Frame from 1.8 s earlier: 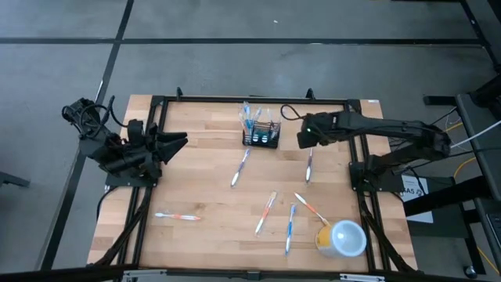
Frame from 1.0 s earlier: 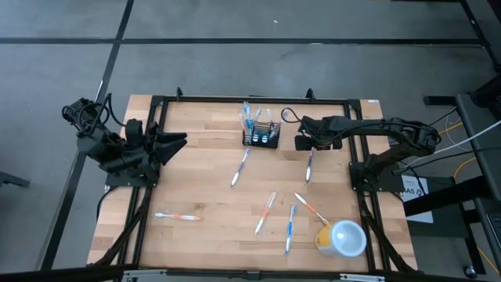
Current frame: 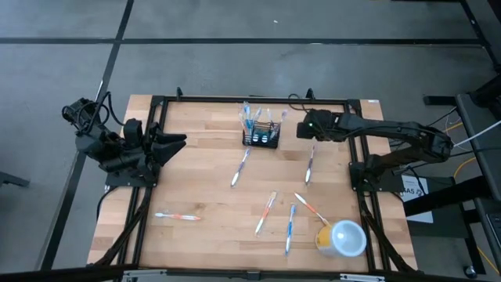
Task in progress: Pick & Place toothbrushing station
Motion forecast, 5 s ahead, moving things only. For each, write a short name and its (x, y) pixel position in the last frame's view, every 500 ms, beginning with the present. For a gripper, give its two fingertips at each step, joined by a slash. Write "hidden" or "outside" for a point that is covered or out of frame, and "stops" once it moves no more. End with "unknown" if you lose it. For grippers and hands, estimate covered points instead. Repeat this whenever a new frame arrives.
purple and white toothbrush: (310, 165) (310, 165) (310, 165) (310, 165) (308, 154) (306, 122) (299, 106) (285, 114) (274, 120) (273, 124) (272, 125)
robot's left gripper: (186, 137)/(186, 142) (186, 139)/(185, 145) (186, 140)/(184, 146) (185, 139)/(182, 145) (185, 139)/(182, 145) (188, 143)/(186, 149) (204, 162)/(204, 169) (211, 169)/(212, 176) (211, 170)/(211, 177) (208, 170)/(208, 177) (202, 154)/(205, 160)
robot's right gripper: (308, 133)/(316, 135) (316, 147)/(324, 150) (309, 150)/(317, 153) (309, 151)/(317, 153) (312, 148)/(313, 148) (317, 102)/(317, 102) (297, 101)/(297, 101) (280, 102)/(280, 102) (271, 115)/(271, 115) (268, 119)/(275, 116) (250, 172)/(254, 171)

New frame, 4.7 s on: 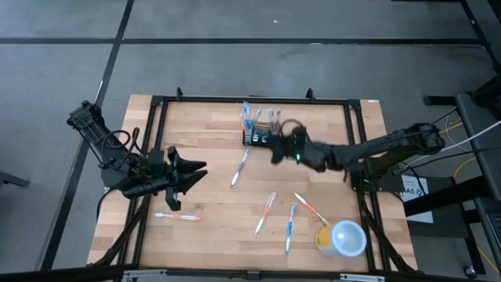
purple and white toothbrush: (240, 168) (240, 168) (240, 168) (240, 168) (240, 168) (250, 169) (265, 171) (267, 167) (270, 163) (274, 155) (278, 131)
robot's left gripper: (207, 165)/(207, 172) (201, 152)/(203, 158) (213, 182)/(218, 185) (231, 180)/(236, 182) (229, 178)/(235, 180) (230, 193)/(230, 194) (255, 189)/(256, 190) (263, 184)/(263, 185) (264, 187)/(264, 188) (255, 174)/(257, 177) (216, 146)/(223, 152)
robot's right gripper: (264, 137)/(269, 134) (247, 176)/(251, 174) (263, 169)/(267, 166) (284, 167)/(287, 164) (297, 171)/(300, 167) (302, 171)/(304, 167) (290, 170)/(293, 167) (279, 162)/(282, 158) (267, 158)/(270, 155) (272, 144)/(273, 144) (277, 120)/(277, 119)

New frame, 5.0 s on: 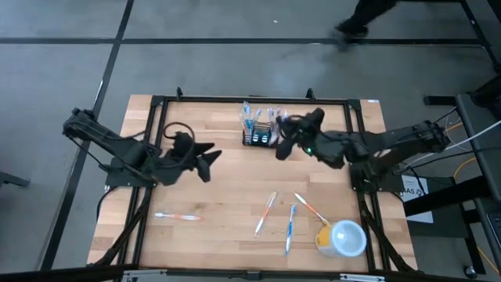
purple and white toothbrush: (278, 129) (280, 118) (278, 121) (275, 123) stops
orange and white toothbrush: (179, 216) (179, 216) (179, 216) (179, 216) (179, 216) (179, 216) (179, 216) (179, 216) (179, 216) (182, 216) (196, 216)
robot's left gripper: (216, 145)/(222, 151) (204, 147)/(210, 155) (205, 152)/(209, 159) (204, 155)/(208, 162) (202, 159)/(206, 166) (199, 161)/(202, 169) (198, 162)/(202, 170) (198, 178)/(204, 183) (186, 209)/(194, 212) (188, 215)/(197, 215) (211, 222)/(219, 222)
robot's right gripper: (277, 117)/(278, 117) (282, 107)/(283, 107) (281, 110)/(282, 110) (276, 119)/(276, 119) (269, 119)/(279, 116) (269, 124)/(279, 121) (280, 113)/(291, 110) (287, 162)/(292, 157) (294, 179)/(297, 172) (298, 184)/(300, 175) (302, 189)/(304, 180)

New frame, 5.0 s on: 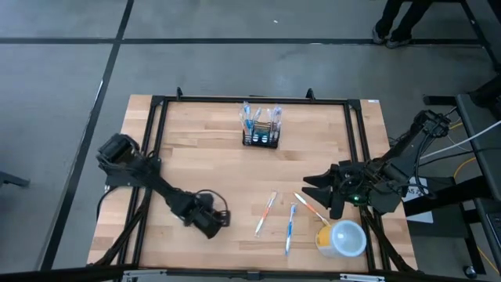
orange and white toothbrush: (196, 216) (212, 215) (224, 214) (224, 214) (225, 211) (226, 207) (231, 202) (235, 199) (235, 199) (237, 197) (250, 168)
robot's left gripper: (211, 222)/(219, 222) (254, 214)/(259, 216) (228, 190)/(231, 198) (193, 203)/(201, 203) (210, 224)/(216, 224) (212, 211)/(218, 212) (231, 171)/(236, 172) (230, 188)/(236, 191) (234, 181)/(241, 183) (238, 185)/(243, 186) (268, 168)/(268, 168)
robot's right gripper: (302, 189)/(304, 180) (303, 188)/(304, 179) (289, 204)/(288, 191) (276, 197)/(277, 185) (281, 204)/(281, 192) (289, 212)/(288, 200) (293, 209)/(291, 196) (297, 208)/(295, 195) (298, 211)/(296, 198) (303, 212)/(301, 198) (305, 212)/(304, 198)

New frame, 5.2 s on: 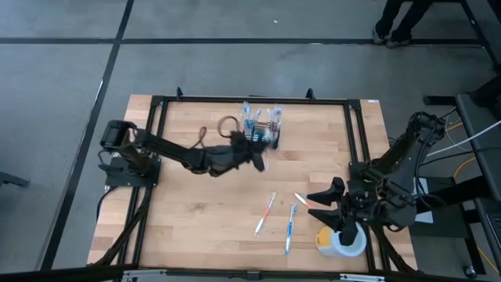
orange and white toothbrush: (258, 150) (243, 122) (245, 120) (248, 129) stops
orange and white toothbrush: (265, 214) (265, 214) (265, 214) (265, 214) (265, 214) (265, 214) (265, 214) (265, 214) (269, 208) (277, 175) (266, 136)
robot's left gripper: (271, 144)/(271, 144) (240, 111)/(241, 111) (245, 104)/(246, 104) (248, 114)/(248, 114) (252, 121)/(255, 121) (255, 109)/(262, 111) (251, 192)/(255, 196) (268, 202)/(272, 205) (272, 199)/(275, 201) (286, 175)/(286, 175) (268, 122)/(268, 123)
robot's right gripper: (309, 211)/(307, 197) (310, 204)/(310, 191) (311, 200)/(311, 188) (311, 200)/(311, 188) (312, 200)/(312, 187) (312, 200)/(312, 187) (313, 204)/(313, 190) (317, 209)/(316, 195) (322, 210)/(320, 195) stops

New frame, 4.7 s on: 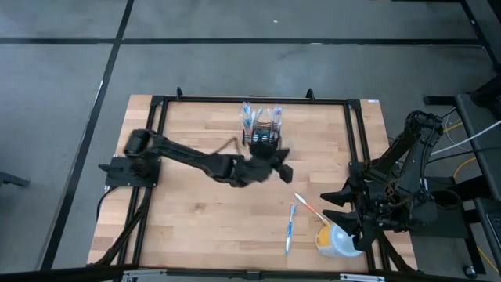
orange and white toothbrush: (282, 157) (256, 123) (243, 120) (248, 113) (249, 118) (249, 124) (249, 127) stops
robot's left gripper: (289, 151)/(290, 152) (257, 118)/(257, 118) (239, 115)/(239, 115) (246, 106)/(246, 106) (254, 112)/(254, 112) (248, 125)/(248, 125) (246, 126)/(250, 126) (258, 151)/(263, 155) (274, 209)/(278, 212) (286, 215)/(290, 218) (280, 212)/(284, 216)
robot's right gripper: (324, 212)/(321, 196) (325, 213)/(323, 198) (329, 210)/(327, 196) (329, 207)/(328, 193) (329, 204)/(328, 191) (329, 204)/(328, 191) (329, 205)/(328, 191) (328, 205)/(328, 191) (331, 212)/(330, 198) (331, 214)/(329, 200) (331, 222)/(328, 206)

